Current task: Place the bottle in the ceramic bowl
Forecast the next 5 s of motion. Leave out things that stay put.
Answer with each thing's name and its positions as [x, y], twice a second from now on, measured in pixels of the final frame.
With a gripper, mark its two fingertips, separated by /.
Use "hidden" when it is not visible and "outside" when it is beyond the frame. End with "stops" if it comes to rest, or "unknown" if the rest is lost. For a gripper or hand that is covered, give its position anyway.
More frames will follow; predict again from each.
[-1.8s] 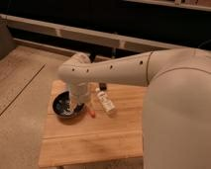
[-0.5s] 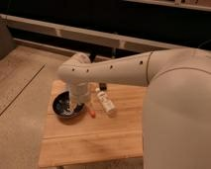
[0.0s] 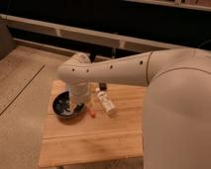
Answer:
robot's right gripper: [73, 111]/[94, 109] [73, 111]/[94, 109] [73, 111]/[94, 109] [70, 99]/[90, 95] [70, 99]/[90, 94] [79, 99]/[99, 94] [86, 97]/[105, 92] [89, 96]/[107, 91] [98, 92]/[116, 89] [97, 96]/[112, 92] [98, 99]/[113, 94]

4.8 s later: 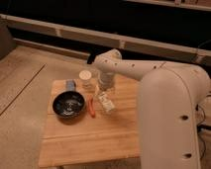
clear plastic bottle with white label: [106, 102] [106, 102] [106, 102] [106, 101] [106, 100] [105, 98] [103, 95] [101, 91] [92, 92] [82, 93] [77, 95]
robot's right gripper: [97, 98]/[112, 94] [98, 99]/[113, 94] [99, 102]/[114, 97] [101, 105]/[115, 100] [104, 106]/[111, 103] [106, 100]/[107, 100] [102, 96]/[103, 96] [102, 96]/[103, 95] [92, 94]/[93, 94] [84, 97]/[85, 96] [71, 95]/[71, 94]

